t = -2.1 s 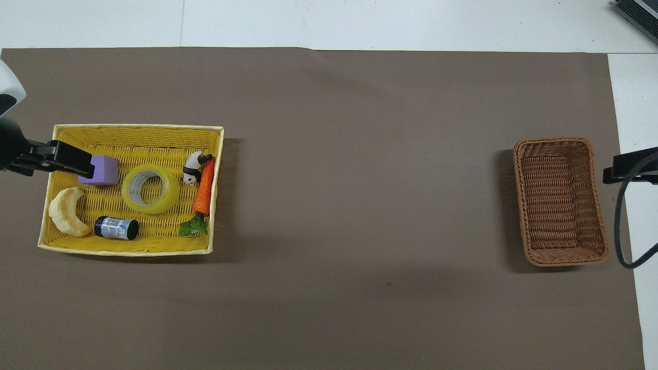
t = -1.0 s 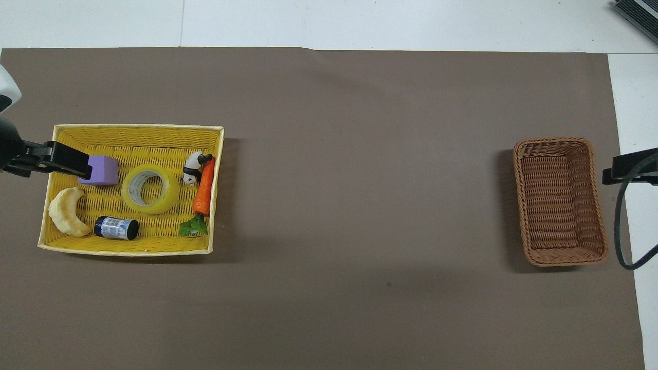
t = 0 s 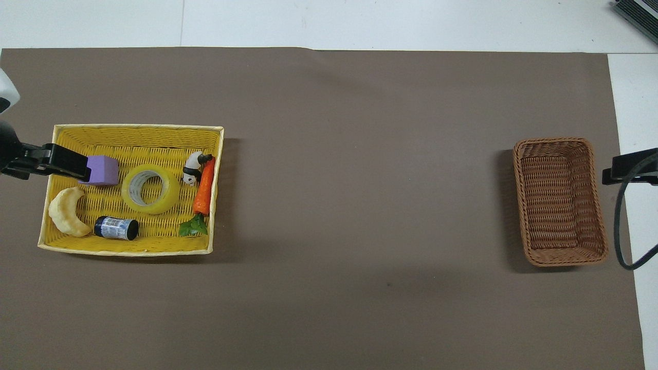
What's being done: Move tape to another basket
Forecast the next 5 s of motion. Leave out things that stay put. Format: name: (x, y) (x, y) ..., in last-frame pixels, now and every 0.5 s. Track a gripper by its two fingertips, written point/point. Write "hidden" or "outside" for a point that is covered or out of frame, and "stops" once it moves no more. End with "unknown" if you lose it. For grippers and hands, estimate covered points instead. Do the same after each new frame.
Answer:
robot's left gripper: (84, 174)/(26, 172) (87, 179)/(30, 177) (100, 186)/(45, 183) (100, 192)/(52, 184) (102, 202)/(62, 189) (116, 196)/(79, 186) (128, 183)/(91, 177) (132, 181)/(96, 174) (139, 175)/(101, 173) (143, 184)/(109, 186) (145, 192)/(114, 195)
robot's right gripper: outside/(609, 177) outside/(609, 177) outside/(609, 177) outside/(609, 177) outside/(609, 177) outside/(609, 177) outside/(609, 177) outside/(609, 177) outside/(608, 179) outside/(600, 177) (652, 182)/(592, 177)

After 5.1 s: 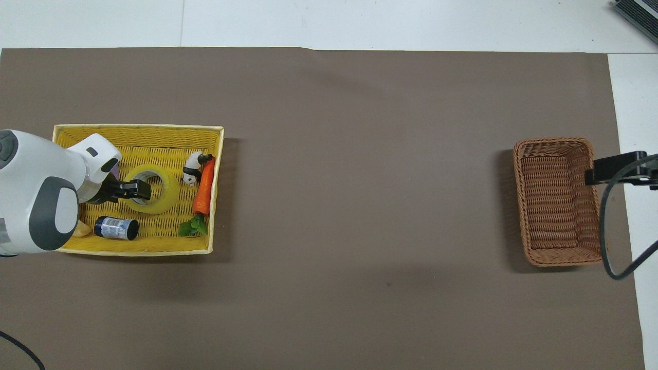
yellow tape roll: (150, 189) (150, 189) (148, 192) (120, 174) (118, 175) (192, 177) (267, 187) (309, 192) (323, 192) (335, 194) (348, 197)
robot's left gripper: (145, 193)/(115, 196) (137, 197)/(128, 198) (128, 188)/(118, 189) (100, 177)/(89, 178) (116, 178)/(105, 181) (186, 185)/(175, 188) (249, 191)/(239, 195) (292, 198)/(281, 202) (311, 197)/(301, 200) (325, 200)/(315, 204) (330, 204)/(320, 208)
robot's right gripper: (651, 182)/(591, 178) (627, 182)/(568, 180) (611, 179)/(552, 177) (601, 180)/(544, 178) (541, 179)/(490, 179) (481, 178)/(432, 179) (447, 184)/(401, 183) (413, 202)/(369, 205) (402, 203)/(361, 203) (401, 200)/(363, 204) (396, 203)/(358, 209)

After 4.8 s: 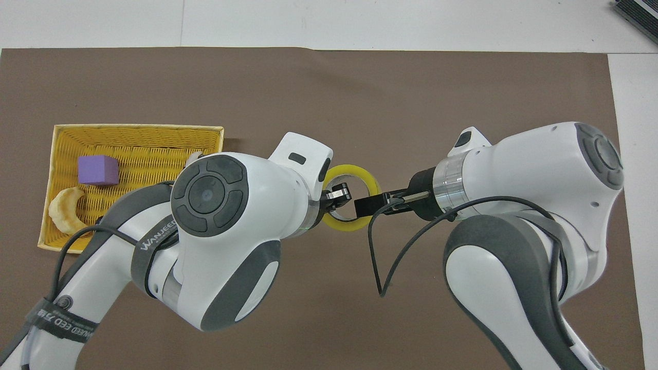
yellow tape roll: (347, 197) (349, 196) (350, 196) (353, 196) (354, 196) (382, 195) (484, 186) (526, 190) (571, 198) (568, 198) (562, 199)
robot's left gripper: (330, 204)/(320, 208) (331, 203)/(320, 207) (331, 203)/(321, 207) (334, 203)/(324, 207) (341, 201)/(321, 209) (349, 194)/(303, 212) (304, 193)/(257, 207) (222, 180)/(176, 187) (139, 170)/(91, 172) (97, 175)/(42, 173) (86, 176)/(29, 175)
robot's right gripper: (396, 204)/(358, 210) (401, 197)/(365, 199) (396, 199)/(359, 202) (391, 202)/(356, 205) (375, 206)/(367, 206) (386, 199)/(386, 199) (492, 187)/(492, 187) (569, 194)/(568, 194) (577, 199)/(577, 199) (574, 198)/(573, 198) (579, 198)/(562, 199)

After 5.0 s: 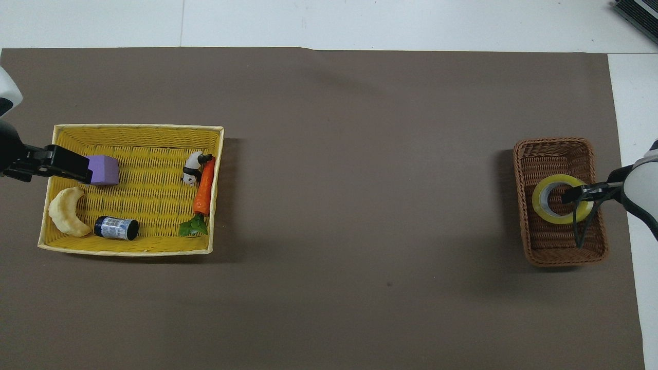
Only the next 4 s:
robot's left gripper: (86, 177)/(29, 175) (61, 174)/outside (61, 174)/outside (56, 176)/outside (51, 176)/outside (41, 177)/outside (41, 177)/outside (41, 179)/outside (36, 179)/outside
robot's right gripper: (578, 199)/(562, 199) (598, 186)/(565, 188) (585, 176)/(546, 174) (577, 174)/(529, 168) (604, 177)/(546, 169) (631, 178)/(572, 173) (634, 174)/(576, 172) (636, 174)/(578, 172) (644, 174)/(585, 173)

